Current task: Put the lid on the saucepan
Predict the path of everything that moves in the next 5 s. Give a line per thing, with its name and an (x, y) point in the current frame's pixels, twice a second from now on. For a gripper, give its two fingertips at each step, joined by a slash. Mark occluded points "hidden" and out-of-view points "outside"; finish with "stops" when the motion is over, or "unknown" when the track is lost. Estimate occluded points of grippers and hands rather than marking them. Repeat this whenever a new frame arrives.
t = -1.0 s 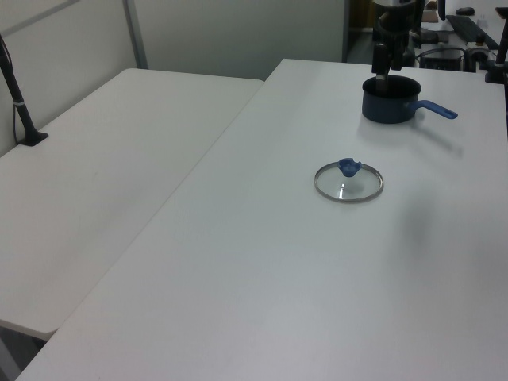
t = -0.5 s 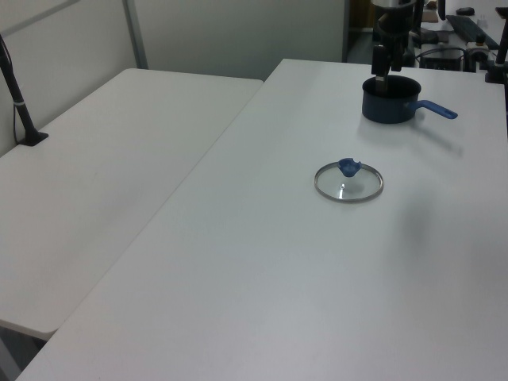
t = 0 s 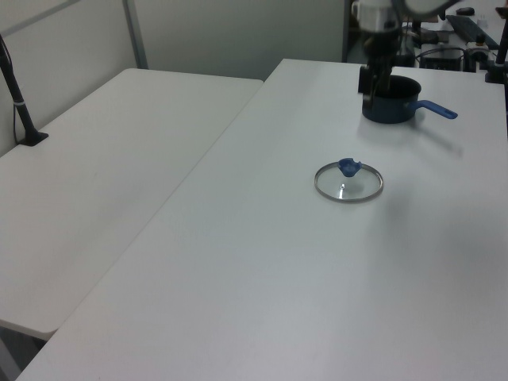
glass lid with blue knob: (348, 180) (348, 180) (348, 180) (348, 180) (348, 180) (348, 179) (353, 115) (374, 79) (384, 76) (387, 79) (391, 83)
gripper: (383, 90)/(369, 107) (366, 132)/(350, 150) (361, 149)/(344, 165) (358, 156)/(343, 170) (357, 163)/(342, 176) (355, 165)/(343, 175) (357, 105)/(344, 113) (381, 61)/(370, 68) (390, 62)/(380, 69) (393, 66)/(383, 73) (397, 70)/(387, 76)

